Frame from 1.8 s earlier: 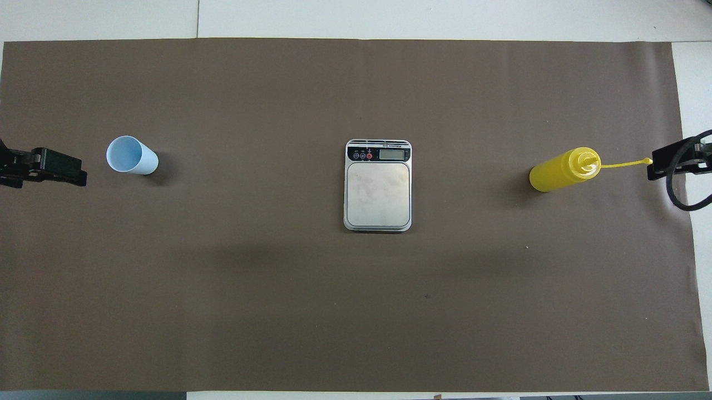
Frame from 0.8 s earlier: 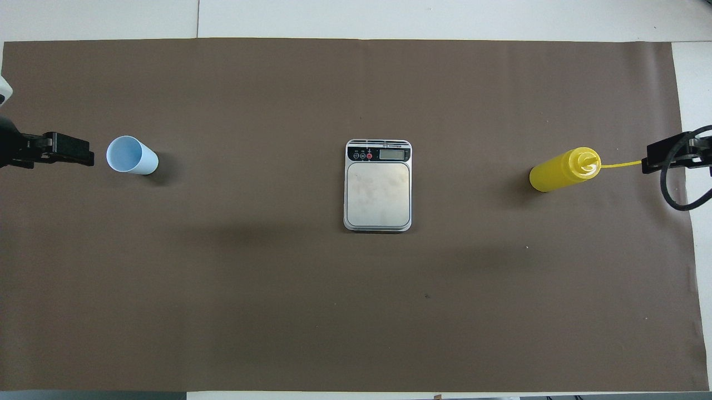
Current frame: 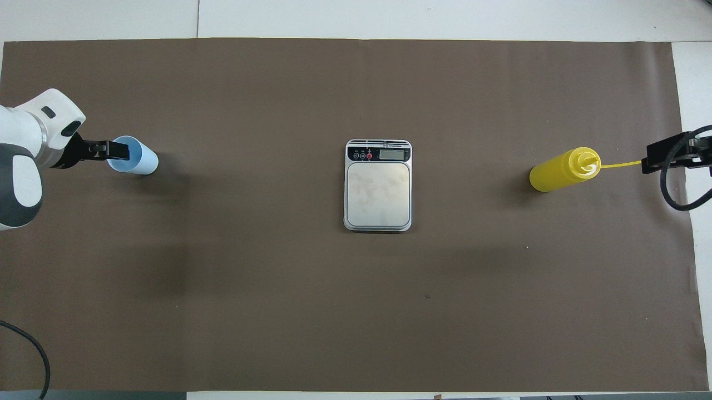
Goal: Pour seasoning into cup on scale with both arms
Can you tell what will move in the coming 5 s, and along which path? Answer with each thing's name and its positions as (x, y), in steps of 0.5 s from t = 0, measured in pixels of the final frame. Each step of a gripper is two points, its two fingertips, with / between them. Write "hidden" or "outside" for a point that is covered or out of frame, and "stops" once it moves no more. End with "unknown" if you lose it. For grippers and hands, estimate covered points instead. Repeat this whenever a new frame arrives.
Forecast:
light blue cup: (132, 156) (134, 155) (141, 151) (197, 155) (308, 171) (359, 179) (377, 183) stops
robot's left gripper: (124, 153)/(81, 154) (129, 156)/(108, 158) (119, 153)/(117, 153) (194, 153)/(192, 154) (299, 176)/(297, 177) (351, 182)/(350, 183) (365, 186)/(360, 187) (371, 165)/(333, 180) (295, 169)/(251, 181) (203, 153)/(155, 157) (133, 152)/(78, 154)
robot's right gripper: outside/(649, 166) outside/(649, 166) outside/(649, 166) outside/(648, 166) outside/(648, 166) outside/(649, 166) outside/(651, 166) outside/(654, 166) outside/(655, 167) outside/(683, 165) outside

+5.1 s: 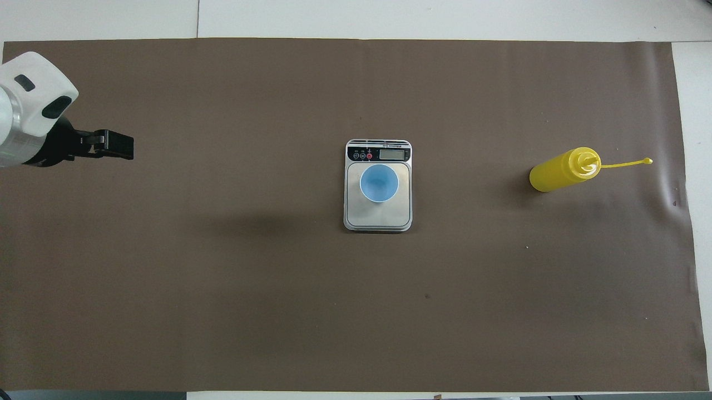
robot's left gripper: (127, 151)/(71, 153) (81, 159)/(20, 160) (81, 175)/(20, 176) stops
robot's right gripper: outside outside outside outside outside (687, 193)/(676, 149) (637, 183)/(628, 144) (603, 176)/(596, 138) (585, 188)/(579, 150) (567, 182)/(564, 144) (559, 184)/(557, 146)

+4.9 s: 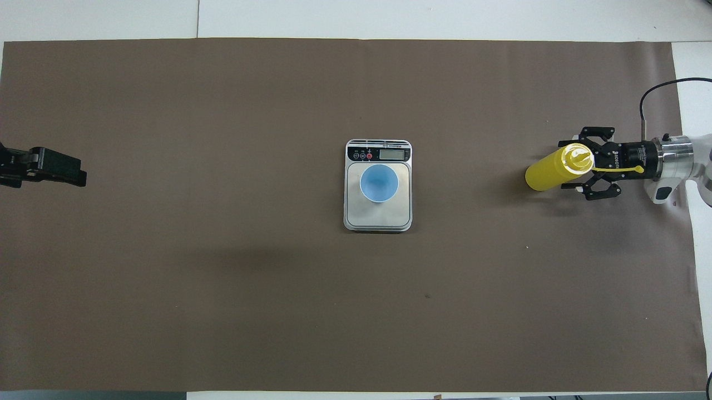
yellow squeeze bottle: (560, 167) (560, 168) (559, 167) (555, 155) (538, 135) (487, 126) (447, 144) (438, 149) (438, 152) (440, 155) (446, 155)
robot's right gripper: (561, 183)/(558, 145) (555, 187)/(553, 148) (544, 186)/(543, 148) (537, 175)/(538, 149) (532, 152)/(533, 126) (480, 148)/(483, 122) (454, 166)/(455, 140) (456, 168)/(457, 142) (450, 169)/(446, 141) (468, 158)/(462, 130) (467, 162)/(459, 134)

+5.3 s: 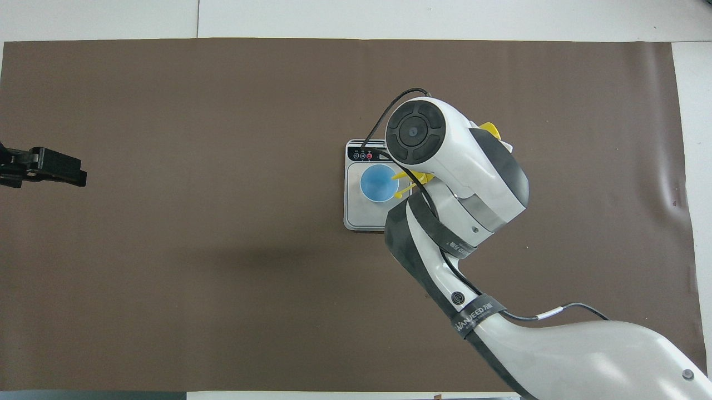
yellow squeeze bottle: (454, 152) (454, 154) (450, 149) (465, 134) (522, 122) (583, 142) (578, 171) (566, 195) (565, 200) stops
robot's right gripper: (472, 162)/(462, 135) (473, 164)/(463, 137) (473, 160)/(465, 132) (485, 153)/(482, 123) (531, 137)/(531, 106) (565, 165)/(570, 136) (548, 197)/(552, 172) (546, 210)/(550, 186) (545, 214)/(550, 190) (557, 221)/(565, 183) (619, 228)/(621, 185)

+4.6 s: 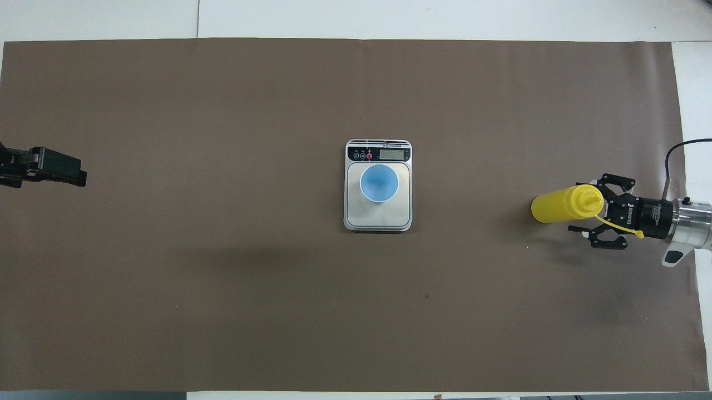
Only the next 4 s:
robot's right gripper: (567, 225)/(574, 186) (644, 218)/(643, 173) (686, 184)/(674, 133) (675, 180)/(651, 125) (682, 178)/(639, 136) (698, 190)/(637, 167) (706, 185)/(644, 169) stops

